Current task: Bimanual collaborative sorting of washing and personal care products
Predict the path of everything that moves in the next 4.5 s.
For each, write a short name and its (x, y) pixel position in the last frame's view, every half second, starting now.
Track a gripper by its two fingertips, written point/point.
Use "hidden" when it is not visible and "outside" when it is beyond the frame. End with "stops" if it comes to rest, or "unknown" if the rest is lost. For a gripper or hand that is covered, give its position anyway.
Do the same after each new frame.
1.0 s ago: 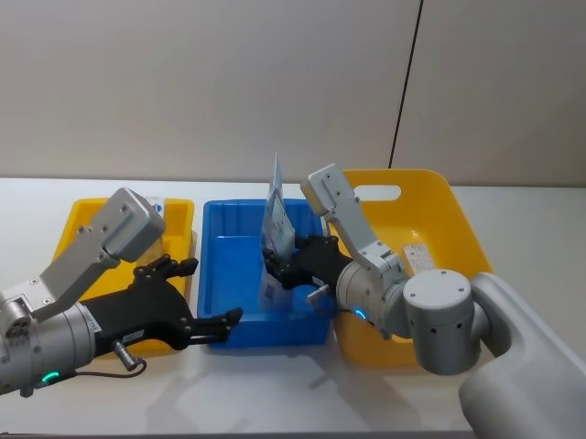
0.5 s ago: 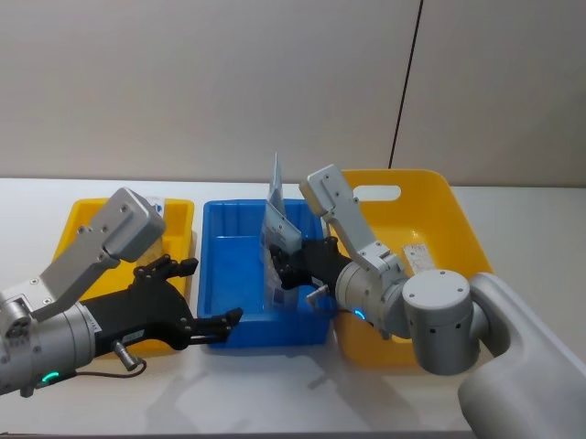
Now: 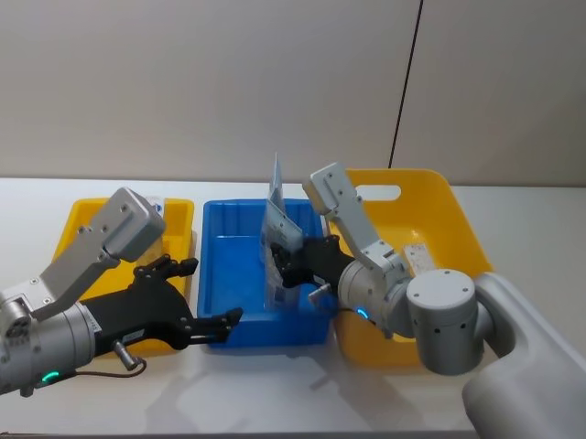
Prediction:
blue and white refill pouch: (283, 258) (285, 233) (305, 181) (356, 127) (402, 137) (400, 186) (400, 219) (406, 268) (389, 263) (393, 266)
white and tan rectangular box: (423, 278) (423, 278) (423, 278) (423, 278) (423, 278) (423, 278) (426, 279) (436, 281) (427, 278) (430, 279)
robot's right gripper: (275, 245)/(283, 240) (279, 218)/(287, 213) (300, 159)/(309, 155) (358, 107)/(367, 103) (406, 120)/(415, 117) (400, 166)/(409, 162) (397, 188)/(406, 184) (384, 197)/(415, 183) (377, 203)/(424, 181) (365, 217)/(408, 190)

